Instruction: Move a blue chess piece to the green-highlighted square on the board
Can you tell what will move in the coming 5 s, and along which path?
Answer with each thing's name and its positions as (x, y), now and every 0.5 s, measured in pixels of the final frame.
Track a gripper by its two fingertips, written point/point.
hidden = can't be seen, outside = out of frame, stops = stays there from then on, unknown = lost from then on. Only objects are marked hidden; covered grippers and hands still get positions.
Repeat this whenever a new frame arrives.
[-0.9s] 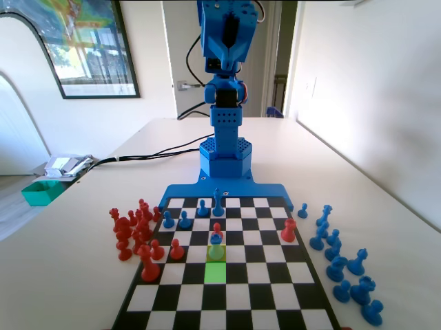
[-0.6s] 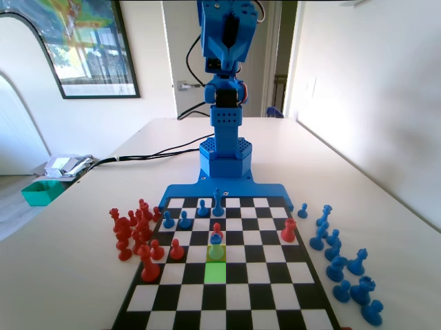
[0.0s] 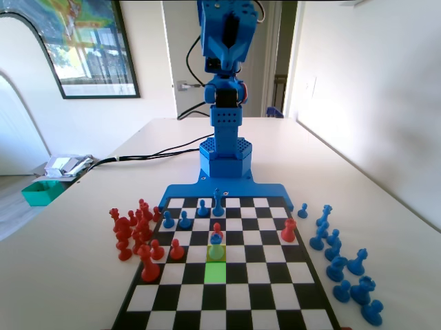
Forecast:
gripper: (221, 86)/(221, 86) (221, 65)/(221, 65) (190, 152)/(190, 152) (211, 213)/(214, 214) (216, 234)/(228, 235) (210, 253)/(225, 254) (211, 256)/(225, 257) (211, 258)/(225, 258) (208, 258)/(219, 259) (207, 261)/(219, 262) (208, 260)/(214, 261)

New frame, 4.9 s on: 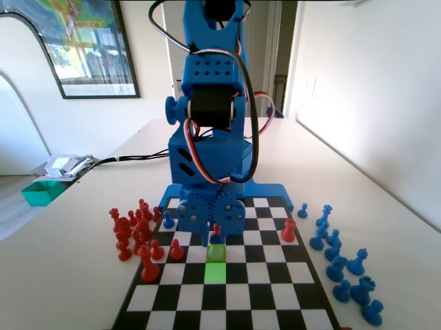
blue chess rook: (216, 247) (214, 246) (215, 256) (216, 263) stops
gripper: (208, 261)/(216, 261) (208, 260)/(212, 260) (211, 268)/(216, 269) (209, 277)/(213, 277) (208, 287)/(217, 288) (210, 276)/(231, 278) (216, 241)/(217, 242) (209, 128)/(209, 128) (219, 98)/(219, 98) (223, 96)/(223, 96) (222, 83)/(222, 83)

